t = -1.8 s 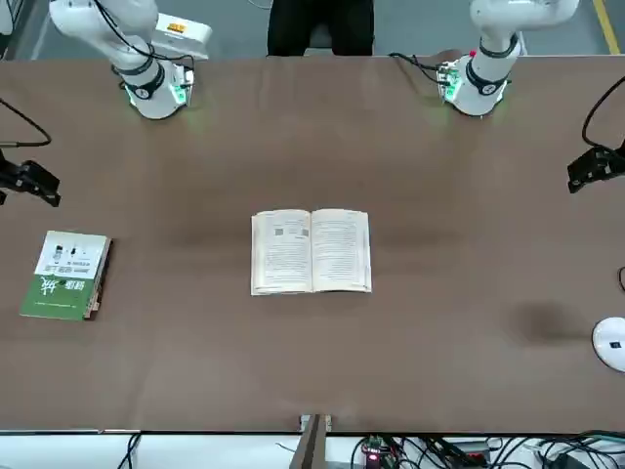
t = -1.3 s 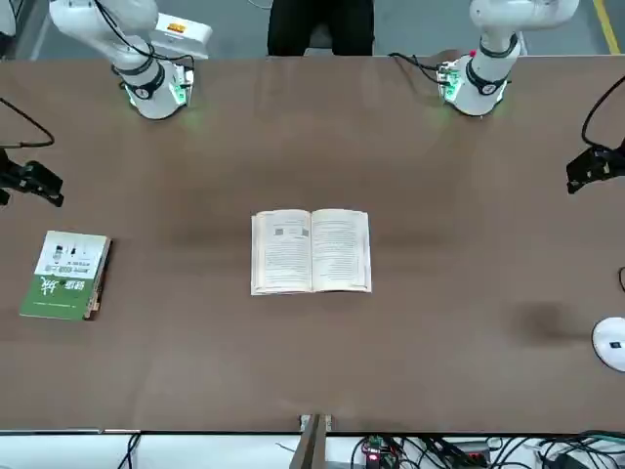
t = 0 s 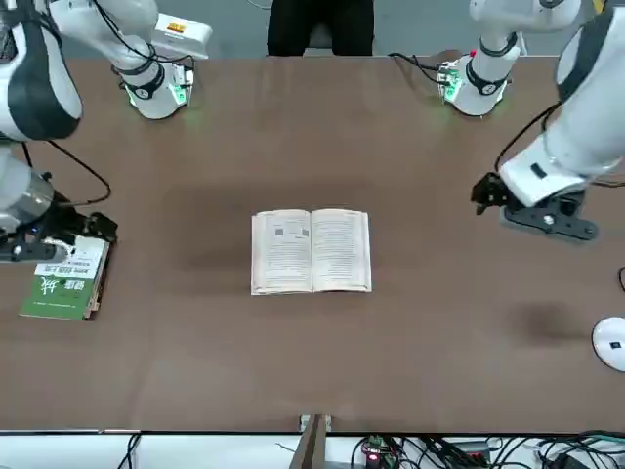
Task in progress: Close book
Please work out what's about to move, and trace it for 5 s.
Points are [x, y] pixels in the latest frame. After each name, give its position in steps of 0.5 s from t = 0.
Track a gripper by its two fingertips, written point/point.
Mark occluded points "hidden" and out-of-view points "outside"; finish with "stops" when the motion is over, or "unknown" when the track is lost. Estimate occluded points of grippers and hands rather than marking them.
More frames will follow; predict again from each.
left gripper: [116, 236]/[112, 241] [144, 253]/[138, 257] [168, 258]/[160, 261] [195, 261]/[185, 264] [219, 266]/[208, 269] [239, 271]/[227, 272] [255, 267]/[241, 268] [257, 263]/[245, 264] [258, 260]/[247, 262] [260, 259]/[250, 261] [263, 258]/[253, 260]
right gripper: [478, 206]/[479, 214] [452, 217]/[455, 225] [440, 224]/[443, 231] [434, 229]/[437, 236] [422, 233]/[425, 239] [406, 235]/[410, 242] [393, 240]/[400, 246] [388, 240]/[395, 247] [384, 241]/[391, 248] [380, 242]/[388, 248] [377, 243]/[385, 249]

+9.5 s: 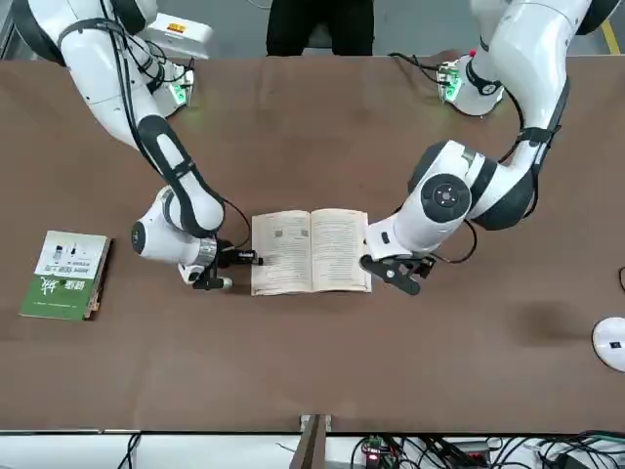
right gripper: [367, 244]/[376, 251] [368, 240]/[376, 248] [360, 239]/[368, 247] [350, 241]/[358, 249] [347, 244]/[356, 251] [344, 247]/[353, 253] [341, 249]/[351, 255] [339, 252]/[349, 258] [338, 254]/[348, 260] [335, 258]/[345, 264] [329, 261]/[340, 267]

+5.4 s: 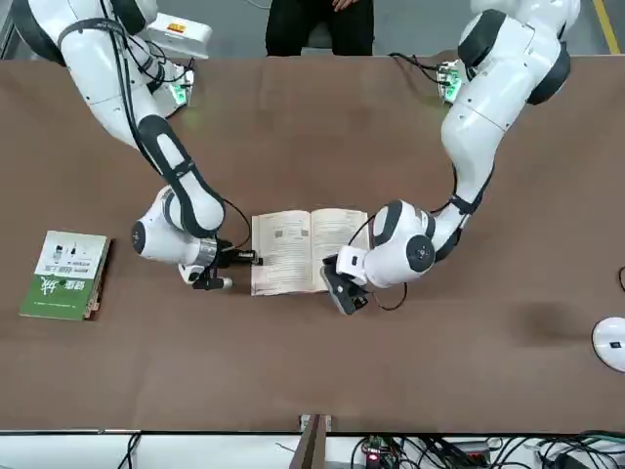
right gripper: [324, 264]/[336, 269] [322, 267]/[334, 271] [319, 270]/[332, 274] [320, 265]/[333, 272] [321, 264]/[333, 271] [322, 262]/[334, 270] [325, 260]/[336, 268] [324, 257]/[335, 265] [323, 255]/[333, 263] stops

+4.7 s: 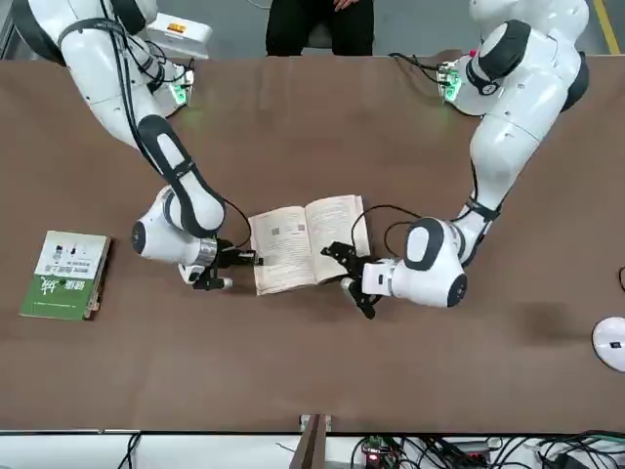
white paperback book with blue title: [310, 244] [308, 244] [306, 243] [306, 243] [305, 243] [303, 244] [300, 244] [298, 244] [294, 245] stops
right gripper: [321, 252]/[332, 260] [324, 251]/[334, 259] [327, 250]/[336, 258] [327, 250]/[337, 258] [326, 249]/[336, 257] [322, 246]/[332, 254] [316, 242]/[327, 251] [313, 240]/[324, 249] [308, 236]/[319, 245] [304, 234]/[317, 243] [300, 234]/[313, 242]

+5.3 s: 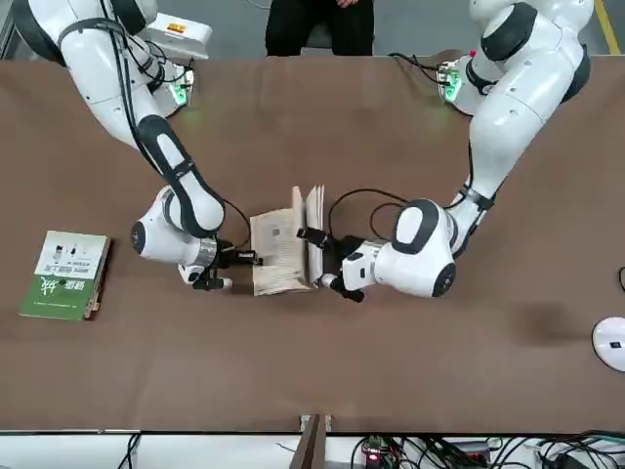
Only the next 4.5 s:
left gripper: [263, 261]/[261, 262] [261, 260]/[259, 262] [259, 260]/[258, 263] [252, 264]/[254, 266] [244, 269]/[250, 271] [228, 274]/[233, 276] [205, 281]/[207, 281] [179, 290]/[178, 289] [153, 299]/[150, 296] [119, 297]/[117, 293]
right gripper: [297, 234]/[311, 241] [296, 234]/[309, 242] [294, 235]/[307, 242] [306, 237]/[316, 246] [322, 239]/[327, 250] [341, 245]/[346, 255] [366, 247]/[372, 256] [396, 241]/[402, 253] [425, 234]/[432, 250] [458, 227]/[463, 240]

